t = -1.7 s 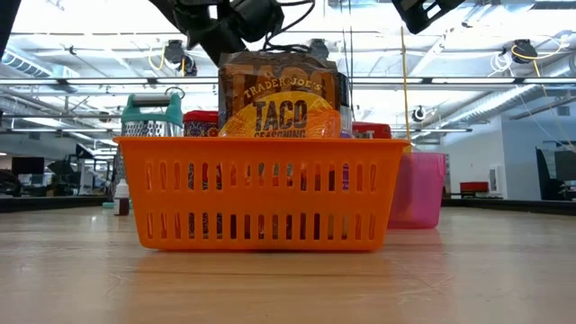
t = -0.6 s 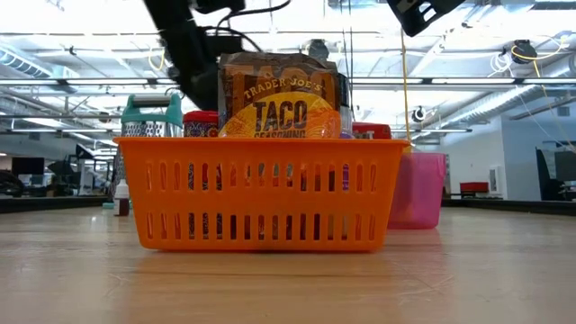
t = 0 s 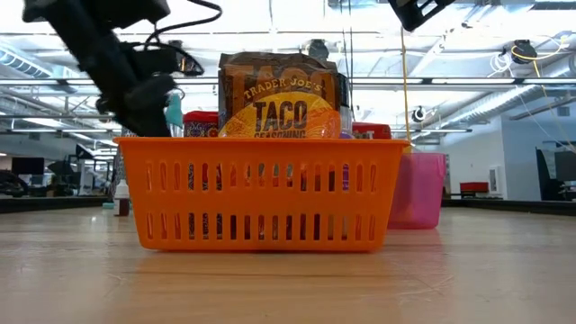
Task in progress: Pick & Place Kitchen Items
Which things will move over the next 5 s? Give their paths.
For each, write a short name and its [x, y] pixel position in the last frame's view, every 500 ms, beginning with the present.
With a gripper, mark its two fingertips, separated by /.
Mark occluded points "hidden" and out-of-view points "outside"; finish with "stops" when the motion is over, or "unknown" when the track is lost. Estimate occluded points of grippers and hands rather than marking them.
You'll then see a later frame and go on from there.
robot's left gripper: [167, 147]/[175, 148] [147, 161]/[153, 162] [128, 179]/[133, 183] [124, 211]/[128, 213] [142, 204]/[143, 204] [168, 176]/[169, 176] [230, 113]/[231, 112] [257, 118]/[258, 117] [271, 146]/[273, 145] [278, 149]/[281, 148] [276, 151]/[284, 147]

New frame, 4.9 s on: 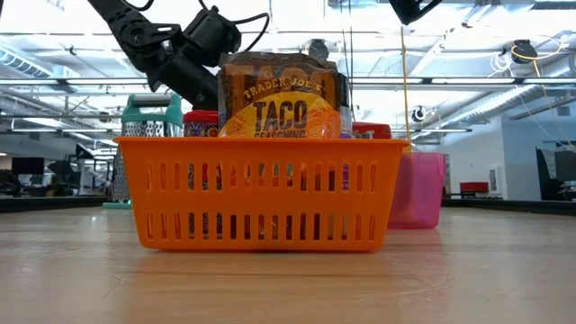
robot's left gripper: [277, 150]/[284, 145] [234, 147]/[240, 146] [184, 159]/[192, 157] [158, 184]/[167, 183] [163, 184]/[172, 182] [153, 203]/[163, 204] [167, 206]/[169, 206] [192, 179]/[195, 179] [244, 113]/[247, 111] [272, 117]/[275, 115] [286, 141]/[290, 139]

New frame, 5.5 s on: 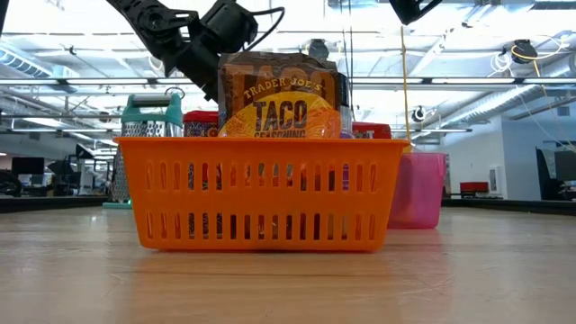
robot's left gripper: [284, 142]/[291, 139] [283, 145]/[293, 140] [246, 109]/[246, 104] [163, 53]/[155, 42] [132, 65]/[127, 56] [137, 56]/[127, 49] [143, 101]/[134, 97] [146, 124]/[140, 121] stops
robot's right gripper: outside outside outside outside outside outside outside [437, 91]/[436, 96] [438, 101]/[436, 107] stops

